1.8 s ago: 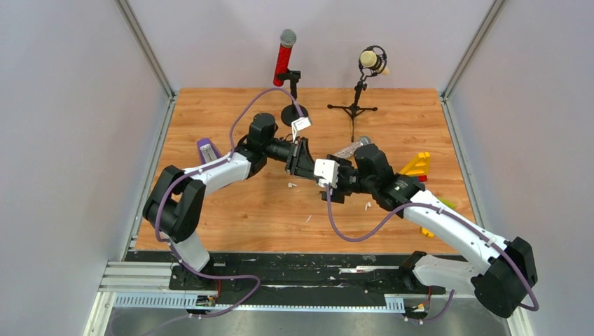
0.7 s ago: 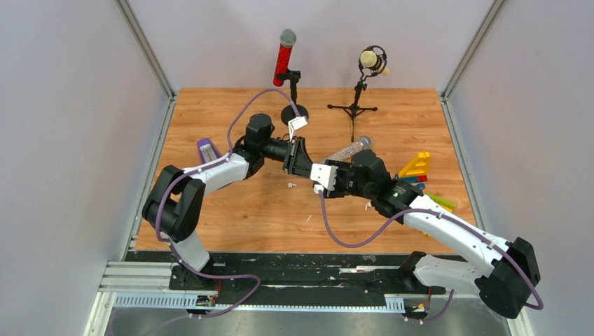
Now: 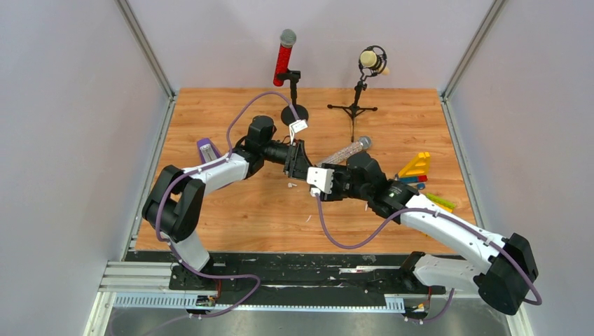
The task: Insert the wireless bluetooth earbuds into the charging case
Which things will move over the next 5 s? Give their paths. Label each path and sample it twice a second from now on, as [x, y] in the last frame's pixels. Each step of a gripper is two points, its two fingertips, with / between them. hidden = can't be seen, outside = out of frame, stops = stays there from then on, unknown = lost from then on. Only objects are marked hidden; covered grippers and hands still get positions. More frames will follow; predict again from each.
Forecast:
white earbud charging case: hidden hidden hidden [313, 174] [314, 174] [315, 168] [308, 184] [310, 189] stops
robot's left gripper: [319, 177]/[319, 180] [320, 176]/[320, 180] [321, 173]/[321, 177] [322, 173]/[321, 176] [321, 173]/[321, 174] [315, 172]/[314, 176] [305, 187]/[304, 192] [309, 197]/[308, 201] stops
robot's right gripper: [320, 187]/[322, 173] [318, 183]/[321, 169] [318, 177]/[322, 163] [319, 174]/[324, 160] [317, 176]/[322, 161] [332, 180]/[343, 148] [324, 191]/[327, 165] [318, 194]/[317, 176] [314, 202]/[313, 189] [311, 197]/[311, 185] [313, 197]/[312, 183]

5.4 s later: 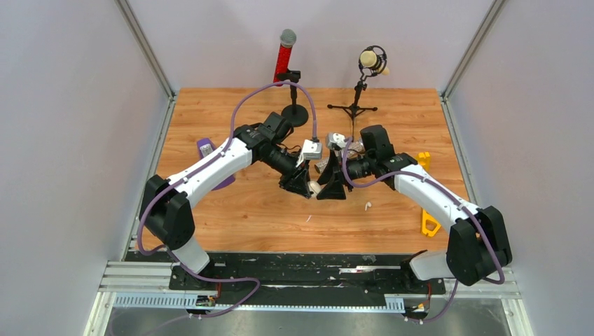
white earbud charging case: [314, 188] [314, 188] [316, 185] [319, 177] [324, 170] [325, 171] [323, 173] [320, 176] stops
robot's left gripper: [312, 192]/[311, 197] [312, 192]/[311, 197] [312, 193]/[311, 198] [310, 179]/[307, 201] [292, 131]/[302, 156] [313, 168]/[310, 191] [322, 187]/[317, 203] [324, 189]/[321, 200] stops
robot's right gripper: [316, 196]/[315, 184] [315, 199]/[314, 187] [314, 195]/[313, 189] [319, 190]/[318, 183] [331, 164]/[332, 157] [328, 176]/[328, 170] [324, 182]/[323, 176] [321, 184]/[320, 178] [321, 185]/[320, 179] [321, 186]/[319, 180] [322, 190]/[319, 173]

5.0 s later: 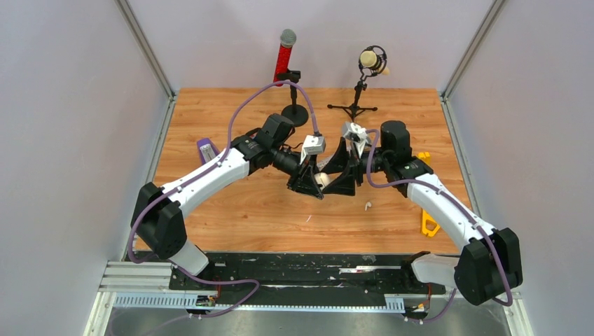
white earbud charging case: [321, 180] [320, 179] [321, 179] [322, 180] [315, 171] [299, 148] [294, 136] [293, 142] stops
robot's left gripper: [325, 192]/[324, 198] [324, 192]/[323, 198] [323, 192]/[322, 197] [324, 194]/[322, 199] [320, 186]/[318, 191] [304, 163]/[303, 169] [302, 141]/[303, 147] [301, 151]/[301, 158] stops
robot's right gripper: [322, 190]/[319, 173] [323, 184]/[321, 166] [327, 177]/[328, 158] [328, 176]/[331, 152] [340, 176]/[344, 146] [351, 188]/[360, 163] [365, 202]/[373, 183] [372, 203]/[376, 184] [370, 208]/[371, 192] [367, 204]/[369, 192] [367, 201]/[367, 195]

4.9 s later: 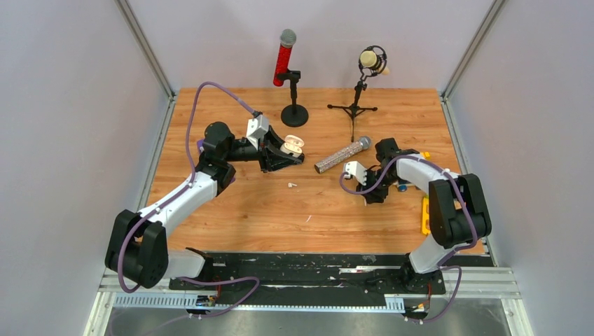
white wireless earbud: [367, 202] [366, 197] [364, 175] hidden hidden [348, 204] [348, 204] [348, 204] [348, 204] [348, 204] [346, 199]
robot's right gripper: [367, 202]/[368, 195] [367, 197]/[368, 193] [365, 167]/[366, 164] [355, 197]/[356, 194] [357, 206]/[358, 204] [354, 204]/[360, 191] [353, 210]/[355, 193] [351, 206]/[351, 191] [350, 206]/[349, 194] stops

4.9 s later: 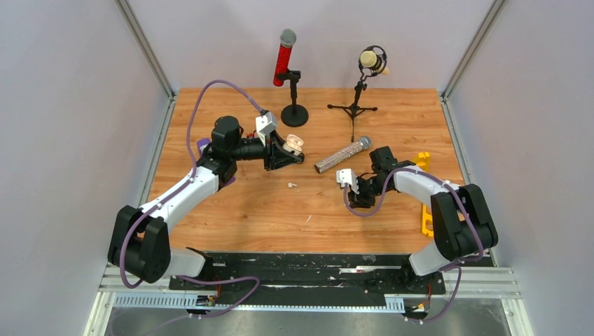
white earbud charging case: [293, 144] [295, 149] [299, 160] [305, 172] [306, 172] [307, 170] [307, 176] stops
white wireless earbud: [348, 203] [339, 179] [330, 161] [315, 168] [313, 171] [313, 172] [312, 177] [310, 178] [309, 179] [308, 180] hidden
robot's left gripper: [300, 154]/[301, 159] [300, 155]/[301, 161] [301, 165]/[302, 172] [310, 181]/[308, 187] [314, 184]/[314, 190] [315, 175]/[316, 181] [316, 180]/[316, 187] stops
robot's right gripper: [349, 206]/[349, 201] [342, 183]/[343, 179] [333, 158]/[334, 156] [317, 171]/[317, 170] [315, 171]/[316, 170] [317, 172]/[318, 171] [316, 176]/[318, 175] [314, 180]/[316, 178] stops

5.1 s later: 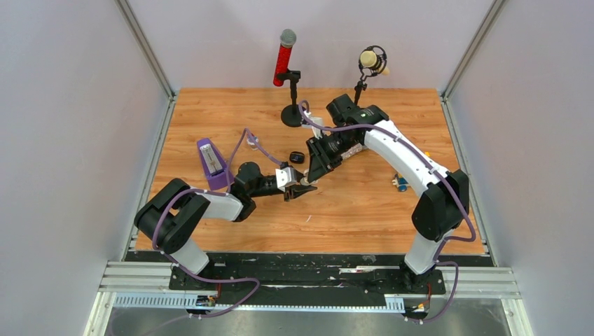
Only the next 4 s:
white earbud charging case: [305, 178] hidden hidden [294, 159] [260, 135] [236, 124] stops
white wireless earbud: hidden hidden hidden [296, 162] [262, 139] [238, 128] stops
robot's left gripper: [317, 181]/[318, 187] [316, 182]/[317, 188] [316, 180]/[317, 187] [306, 166]/[308, 172] [266, 133]/[270, 139] [243, 123]/[248, 128] stops
robot's right gripper: [309, 181]/[312, 179] [307, 182]/[311, 180] [304, 185]/[312, 180] [310, 185]/[315, 176] [324, 184]/[324, 165] [302, 180]/[296, 165] [296, 189]/[288, 176] [297, 188]/[289, 178] [293, 190]/[286, 183]

